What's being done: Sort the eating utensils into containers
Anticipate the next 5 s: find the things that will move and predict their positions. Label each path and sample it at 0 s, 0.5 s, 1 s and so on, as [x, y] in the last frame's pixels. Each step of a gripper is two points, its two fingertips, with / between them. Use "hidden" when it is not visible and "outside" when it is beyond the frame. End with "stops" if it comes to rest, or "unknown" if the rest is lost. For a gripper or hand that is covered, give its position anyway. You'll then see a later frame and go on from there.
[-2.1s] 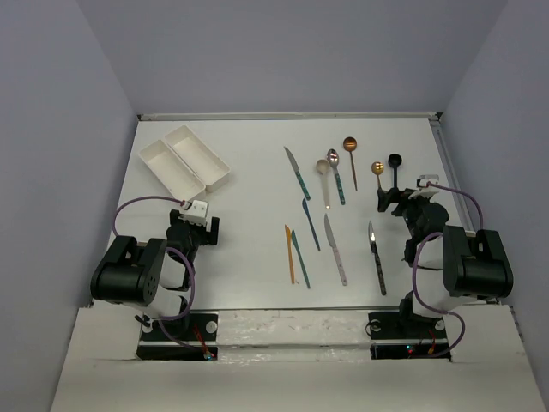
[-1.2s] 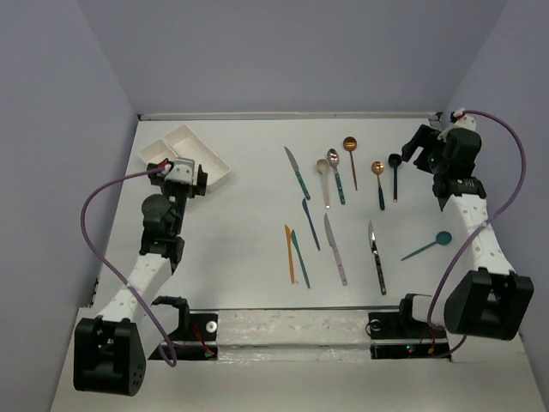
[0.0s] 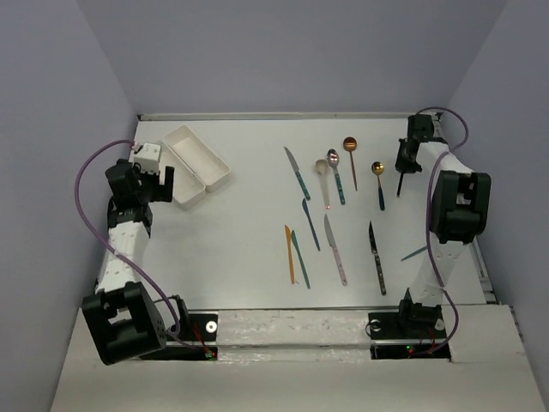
black spoon: [401, 172] [242, 110] [207, 139] [201, 136] [208, 146] [209, 154] [203, 160] stops
gold spoon with dark green handle: [379, 185] [379, 185] [379, 185] [379, 185] [379, 185] [379, 185] [379, 185] [379, 185] [379, 185] [379, 185] [336, 159]
robot's left gripper: [138, 178]/[168, 183] [129, 202]/[158, 202] [127, 198]/[156, 198] stops
robot's right gripper: [402, 171]/[403, 171] [239, 91]/[240, 90] [201, 148]/[202, 147] [197, 136]/[198, 135] [204, 147]/[205, 146] [205, 160]/[211, 155] [207, 166]/[218, 157] [316, 82]/[339, 78] [351, 156]/[368, 156] [371, 189]/[389, 190] [384, 195]/[385, 196]

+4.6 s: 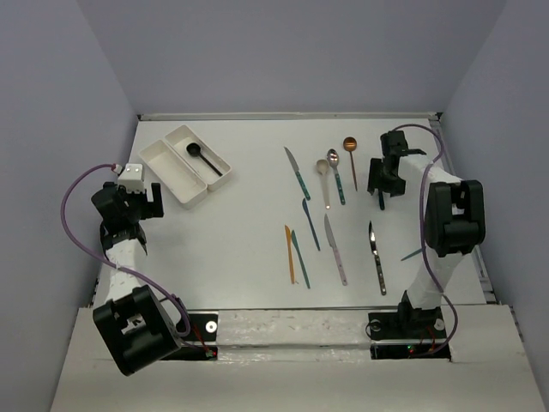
gold spoon with dark green handle: [379, 185] [320, 149] [261, 112] [222, 100] [212, 124] [202, 148] [200, 163] stops
robot's right gripper: [374, 193]/[391, 195] [385, 195]/[385, 195] [359, 139]/[360, 139] [207, 129]/[208, 129] [201, 146]/[202, 145] [206, 165]/[208, 163] [210, 169]/[218, 163] [318, 114]/[329, 113] [347, 163]/[357, 164] [350, 167]/[358, 167] [355, 168]/[355, 168]

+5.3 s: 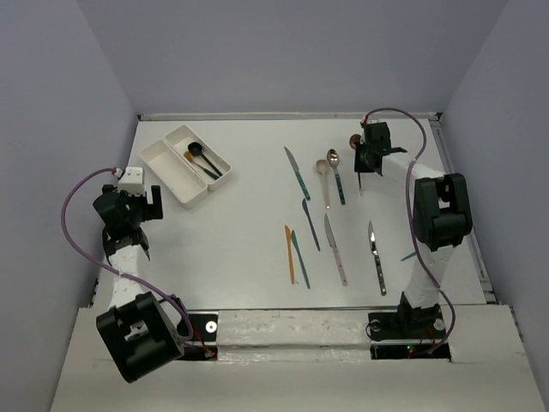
copper spoon: [357, 163] [309, 141] [246, 143] [225, 146] [222, 147] [223, 146] [193, 131] [200, 139] [198, 152] [196, 162] [196, 162]
robot's left gripper: [126, 197]/[156, 198] [164, 151]/[192, 163] [214, 137]/[238, 151] [212, 138]/[230, 146] [220, 138]/[224, 139] [224, 138]/[225, 138] [192, 123]/[193, 123] [198, 131]/[199, 131] [193, 141]/[197, 139] [189, 145]/[199, 140] [181, 120]/[192, 116]
robot's right gripper: [359, 166]/[359, 166] [333, 139]/[333, 139] [240, 150]/[240, 150] [224, 152]/[224, 152] [219, 154]/[219, 154] [223, 152]/[223, 152] [242, 163]/[264, 153] [260, 171]/[282, 162] [288, 168]/[311, 163] [337, 168]/[354, 168] [334, 185]/[349, 184]

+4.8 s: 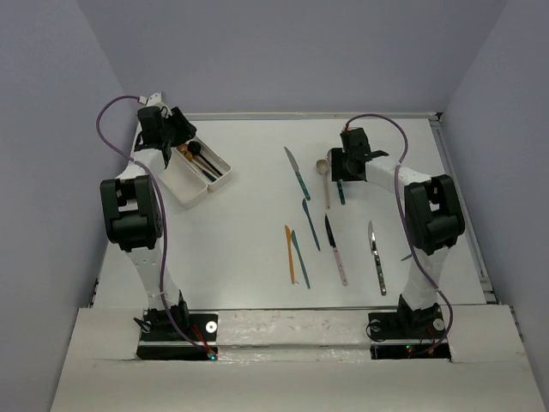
silver spoon with teal handle: [337, 176] [339, 177] [348, 164] [316, 152] [282, 149] [269, 148] [267, 152] [202, 135] [199, 140] [202, 151] [205, 158]
robot's left gripper: [185, 133]/[196, 128] [178, 120]/[191, 117] [198, 120]/[212, 121] [260, 141]/[276, 152] [266, 149]/[281, 159] [266, 145]/[277, 151] [272, 148]/[272, 148] [207, 129]/[207, 129] [198, 137]/[198, 137] [199, 145]/[202, 144] [191, 147]/[204, 143]
robot's right gripper: [336, 176]/[353, 176] [341, 182]/[341, 182] [355, 181]/[355, 181] [312, 157]/[313, 156] [277, 159]/[278, 158] [270, 159]/[271, 158] [265, 162]/[267, 161] [265, 173]/[289, 162] [276, 180]/[300, 170] [298, 180]/[323, 175] [318, 177]/[341, 176]

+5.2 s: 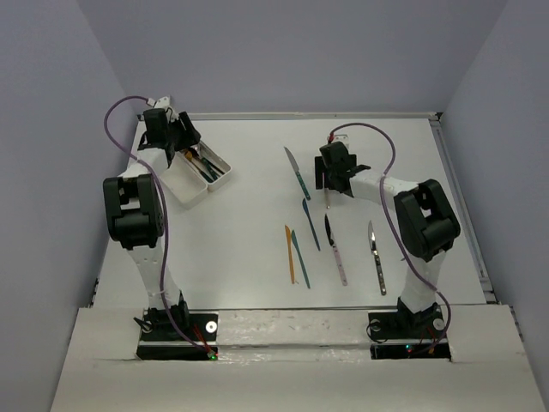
beige spoon: [324, 183] [324, 183] [330, 191] [299, 172] [283, 146] [275, 157] [274, 156] [228, 144] [204, 142] [199, 144] [206, 153]
robot's left gripper: [186, 140]/[200, 135] [180, 129]/[196, 125] [199, 132]/[214, 132] [259, 156]/[273, 165] [273, 176]/[286, 189] [272, 168]/[284, 177] [278, 170]/[278, 170] [239, 156]/[239, 156] [207, 151]/[207, 151] [206, 154]/[207, 153] [204, 158]/[211, 154]
robot's right gripper: [323, 181]/[344, 180] [322, 180]/[332, 179] [329, 186]/[330, 186] [297, 165]/[298, 164] [280, 138]/[282, 138] [271, 150]/[273, 150] [268, 152]/[270, 151] [250, 154]/[273, 149] [261, 165]/[285, 160] [270, 170]/[293, 165] [289, 167]/[313, 163]

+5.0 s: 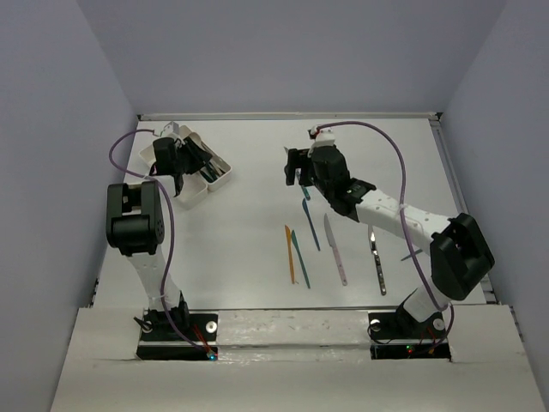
teal plastic spoon: [427, 246] [427, 246] [427, 246] [427, 246] [425, 245] [394, 221] [387, 199] [244, 100] [211, 136] [208, 146] [208, 161]
robot's left gripper: [205, 158]/[211, 154] [196, 140]/[204, 136] [192, 139]/[204, 138] [189, 147]/[205, 149] [187, 148]/[204, 150] [181, 147]/[199, 148] [175, 147]/[193, 148] [143, 164]/[164, 163] [138, 168]/[159, 167] stops
robot's right gripper: [286, 167]/[311, 164] [346, 181]/[372, 184] [428, 210]/[449, 231] [422, 235]/[434, 247] [426, 240]/[426, 241] [396, 218]/[396, 218] [386, 193]/[386, 193] [247, 93]/[247, 93] [211, 134]/[211, 134] [204, 145]/[204, 145] [200, 157]/[212, 148]

